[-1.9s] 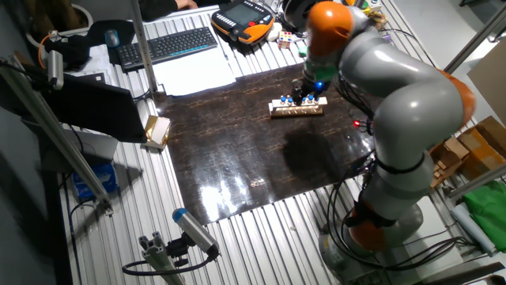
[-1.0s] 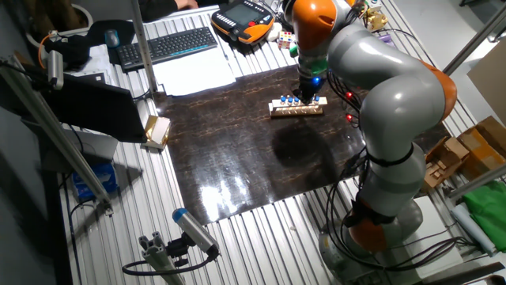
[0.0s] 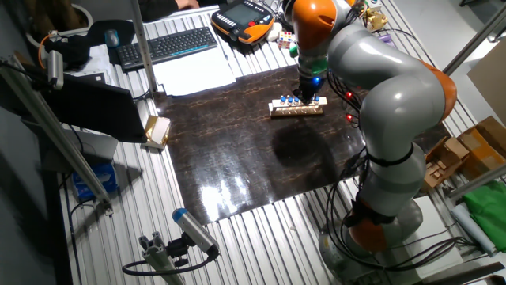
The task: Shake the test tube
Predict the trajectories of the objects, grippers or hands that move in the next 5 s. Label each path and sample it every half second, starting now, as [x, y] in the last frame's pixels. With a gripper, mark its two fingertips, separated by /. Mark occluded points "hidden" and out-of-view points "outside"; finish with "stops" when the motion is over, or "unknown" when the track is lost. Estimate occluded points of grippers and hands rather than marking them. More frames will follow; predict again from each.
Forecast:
gripper: [306, 102]/[306, 102] [305, 102]/[305, 102] [305, 102]/[305, 102] [305, 101]/[305, 101] [306, 94]/[312, 90] [306, 93]/[316, 84] [308, 95]/[318, 85] [310, 98]/[320, 89] [311, 100]/[320, 92] [310, 104]/[319, 96] [310, 104]/[318, 97]

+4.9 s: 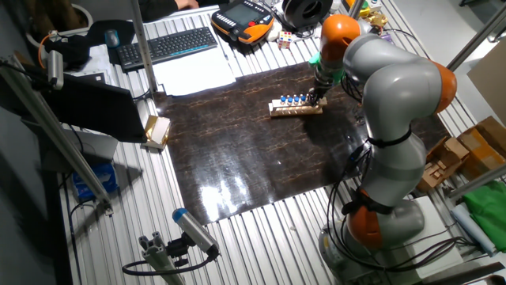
test tube with blue cap: [315, 104] [315, 103] [315, 102] [315, 100] [315, 94] [315, 88] [314, 85] [313, 85] stops
gripper: [310, 104]/[318, 97] [311, 103]/[317, 98] [312, 102]/[315, 99] [313, 100]/[316, 97] [314, 92]/[317, 90] [314, 84]/[318, 82] [313, 80]/[316, 78] [312, 81]/[315, 79] stops

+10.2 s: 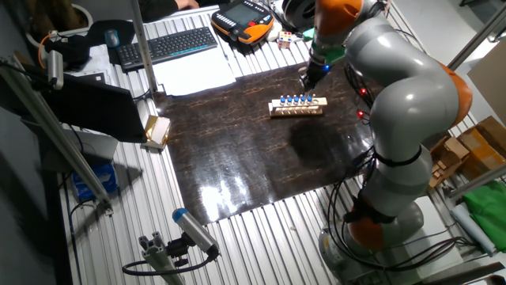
test tube with blue cap: [305, 94] [309, 91] [318, 85] [306, 93] [304, 95] [315, 86] [326, 81] [324, 83] [312, 88] [308, 89] [312, 87]
gripper: [306, 88]/[310, 86] [308, 88]/[312, 87] [315, 82]/[319, 79] [306, 89]/[310, 87] [304, 91]/[309, 90] [313, 84]/[317, 82] [326, 78]/[330, 75] [321, 80]/[325, 78] [310, 84]/[314, 83] stops

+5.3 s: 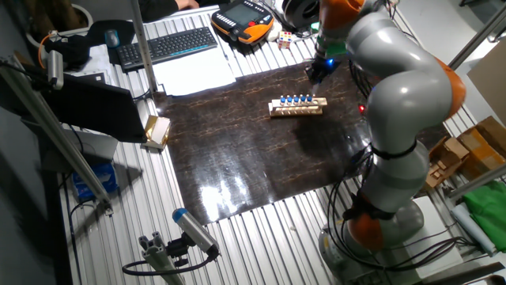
test tube with blue cap: [315, 86] [326, 81] [324, 82] [316, 86] [309, 90] [307, 92] [312, 91] [317, 90] [318, 92] [318, 95] [317, 98]
gripper: [313, 82]/[318, 81] [323, 78]/[327, 76] [321, 79]/[325, 76] [312, 83]/[316, 81] [305, 88]/[309, 87] [306, 87]/[310, 86] [312, 85]/[317, 84] [315, 86]/[319, 84] [315, 89]/[319, 87] [316, 92]/[320, 90] [315, 94]/[319, 93]

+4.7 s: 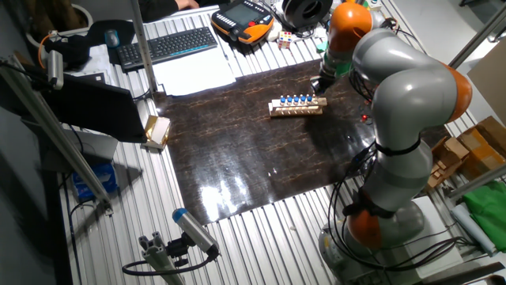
gripper: [316, 93]/[320, 91] [315, 95]/[318, 93] [314, 97]/[317, 95] [313, 99]/[316, 97] stops

